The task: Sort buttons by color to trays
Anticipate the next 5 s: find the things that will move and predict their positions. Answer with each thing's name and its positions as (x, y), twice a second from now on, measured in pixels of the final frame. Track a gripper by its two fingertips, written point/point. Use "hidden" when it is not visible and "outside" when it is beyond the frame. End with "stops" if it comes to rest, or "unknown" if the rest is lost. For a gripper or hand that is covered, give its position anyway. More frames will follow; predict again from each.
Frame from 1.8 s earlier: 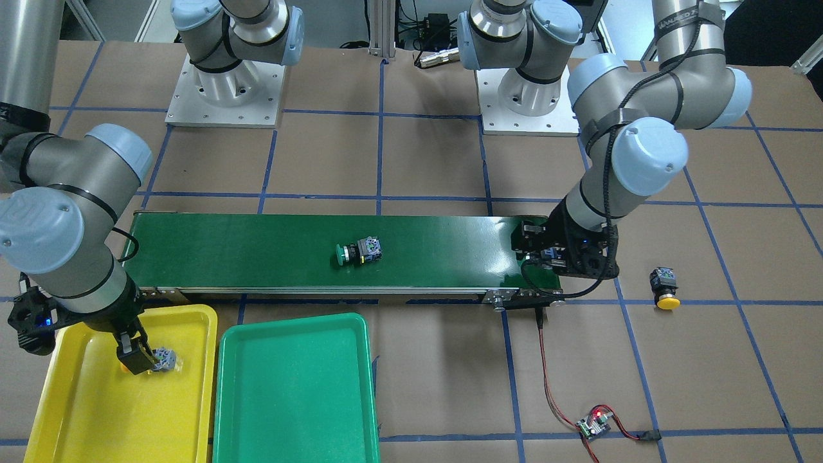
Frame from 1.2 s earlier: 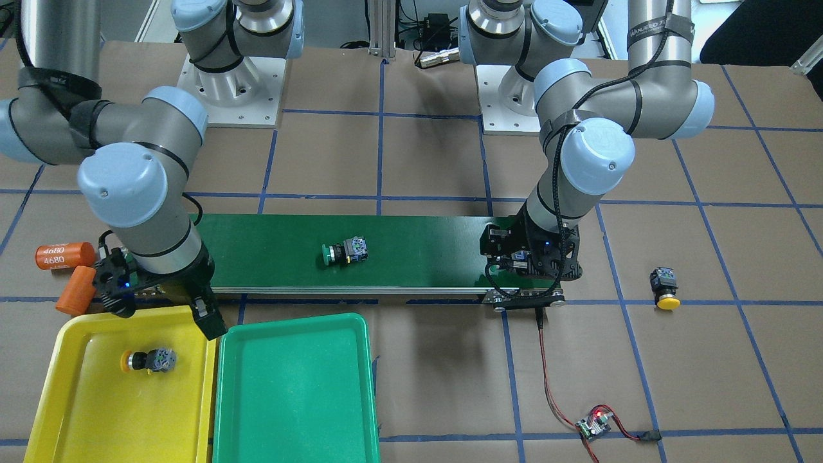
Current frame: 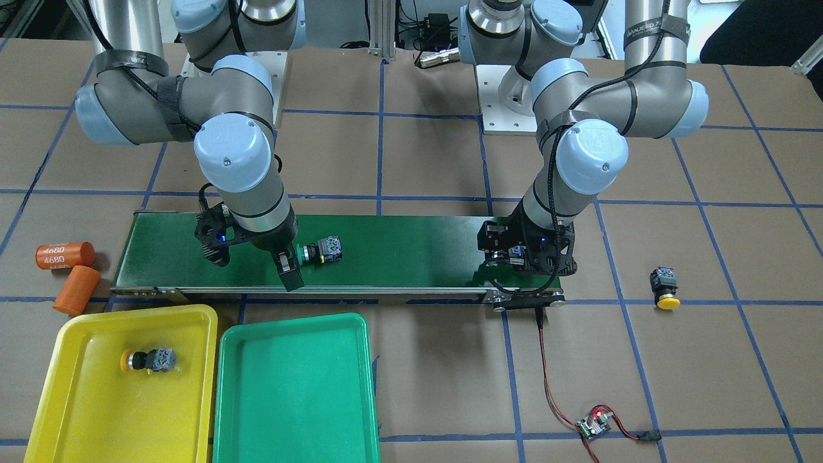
green push button: (319, 252) (307, 256) (295, 259) (275, 285) (258, 331) (257, 364) (261, 368) stops
green push button: (511, 256) (506, 256) (501, 256) (494, 256) (484, 256) (474, 256) (466, 256) (456, 256) (445, 256) (435, 256) (425, 256)
robot's left gripper: (525, 257)/(488, 255) (523, 255)/(486, 254) (529, 250)/(484, 250) (549, 243)/(499, 244) (562, 235)/(509, 237) (564, 232)/(512, 234) (600, 235)/(549, 241) (707, 248)/(664, 261) (712, 264)/(670, 274) (701, 289)/(658, 290) (697, 290)/(656, 288)
robot's right gripper: (293, 281)/(281, 239) (294, 277)/(281, 237) (286, 267)/(281, 253) (260, 295)/(256, 280) (242, 346)/(238, 329) (241, 372)/(232, 334) (232, 347)/(220, 299) (214, 268)/(201, 218) (217, 228)/(203, 180) (212, 223)/(200, 175) (214, 215)/(201, 168)

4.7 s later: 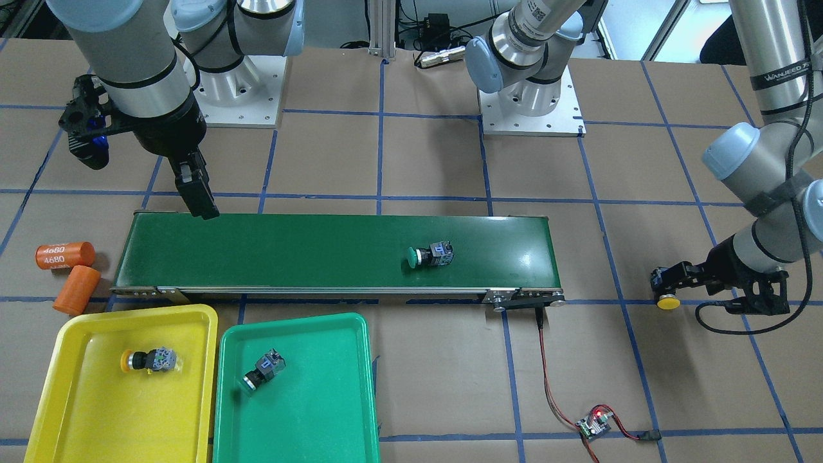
green push button: (431, 256) (421, 256) (412, 256) (402, 256) (390, 256) (379, 256) (367, 256) (356, 255) (345, 255) (335, 255) (324, 255)
yellow push button: (665, 288) (665, 288) (665, 288) (665, 288) (647, 275) (628, 261) (597, 250) (553, 245) (521, 242) (516, 248) (511, 253)
robot's left gripper: (704, 292)/(661, 291) (690, 287)/(650, 285) (678, 283)/(639, 279) (678, 283)/(639, 279) (668, 284)/(651, 282) (653, 262)/(634, 262) (573, 235)/(554, 236) (532, 232)/(513, 232) (525, 234)/(506, 234) (524, 247)/(505, 247) (528, 250)/(498, 250)
robot's right gripper: (210, 216)/(198, 168) (216, 217)/(203, 170) (216, 217)/(203, 171) (217, 217)/(204, 171) (217, 217)/(205, 171) (217, 217)/(204, 171) (218, 219)/(205, 173) (220, 225)/(207, 179) (221, 237)/(208, 191) (235, 240)/(222, 196) (241, 241)/(227, 198)

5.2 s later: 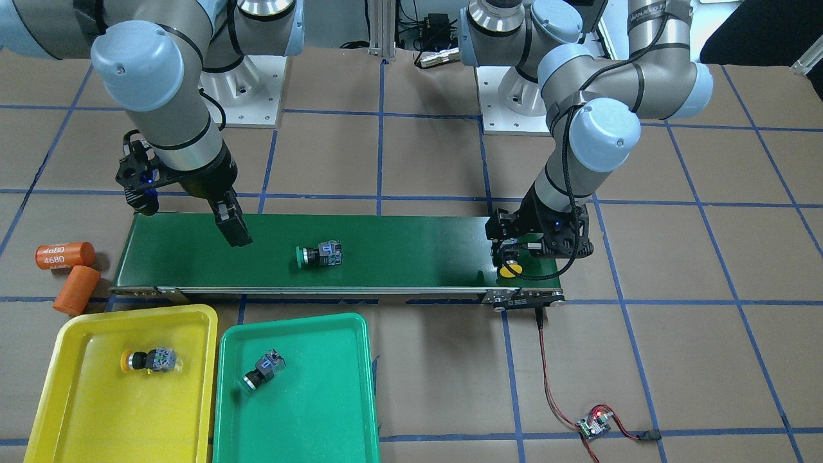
green push button: (319, 255) (307, 255) (296, 255) (286, 256) (277, 258) (269, 262) (271, 306) (274, 350) (276, 394) stops
yellow push button: (509, 256) (498, 255) (486, 255) (475, 255) (464, 255) (454, 255) (443, 255) (433, 255) (423, 255) (413, 255) (403, 255)
robot's left gripper: (542, 242)/(497, 242) (571, 186)/(516, 184) (590, 145)/(531, 144) (593, 133)/(533, 131) (594, 132)/(533, 130) (596, 130)/(535, 128) (602, 131)/(540, 129) (607, 142)/(546, 141) (608, 148)/(546, 147) stops
robot's right gripper: (244, 243)/(230, 200) (255, 251)/(240, 209) (276, 262)/(258, 221) (282, 268)/(263, 228) (280, 267)/(266, 237) (273, 267)/(267, 252) (267, 329)/(260, 313) (272, 383)/(263, 359) (275, 352)/(241, 315) (270, 253)/(209, 244) (269, 227)/(207, 232)

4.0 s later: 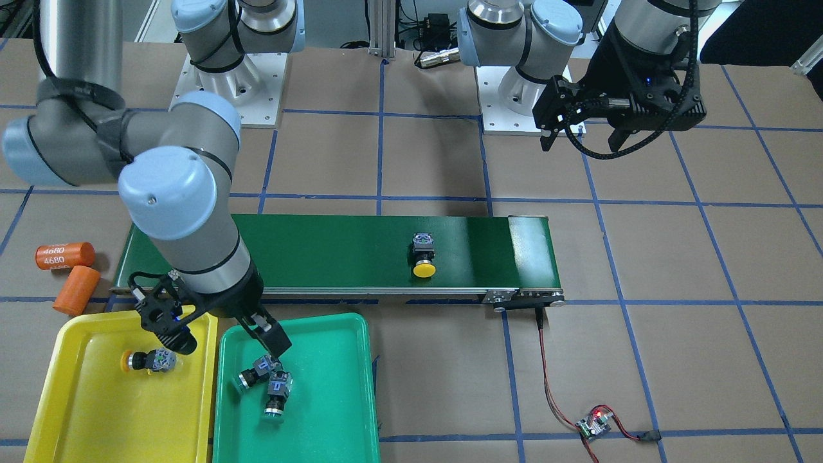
yellow push button: (423, 255) (413, 255) (403, 255) (394, 255) (384, 255) (374, 255) (363, 255) (353, 255) (342, 255) (332, 255) hidden
robot's right gripper: (275, 353)/(241, 316) (270, 253)/(209, 245) (269, 227)/(207, 232) (266, 235)/(204, 240) (258, 236)/(194, 240) (285, 240)/(225, 247) (293, 243)/(236, 250) (319, 250)/(267, 254) (345, 255)/(296, 258) (345, 253)/(298, 256) (332, 255)/(303, 256)

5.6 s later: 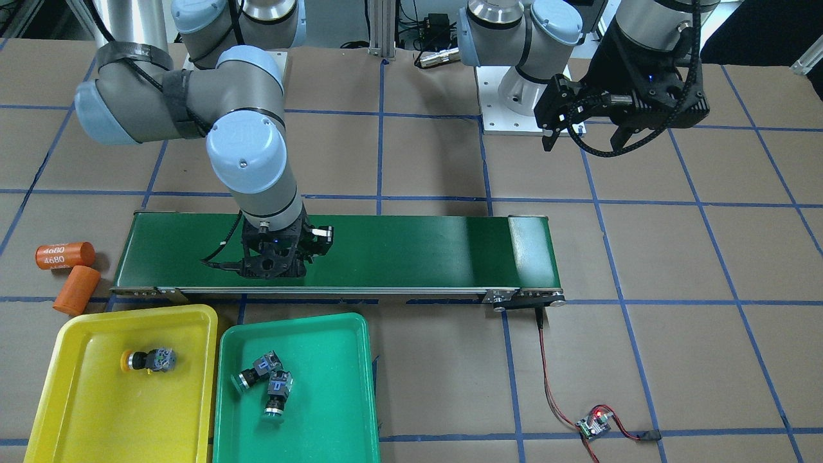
yellow push button: hidden hidden hidden (167, 373) (177, 373) (187, 373) stops
robot's right gripper: (287, 271)/(264, 270) (209, 343)/(183, 341) (184, 376)/(158, 375) (182, 373)/(156, 375) (181, 366)/(140, 372) (181, 337)/(119, 345) (177, 216)/(111, 220) (185, 153)/(117, 156) (221, 143)/(158, 147) (225, 138)/(161, 141) (224, 138)/(161, 140)

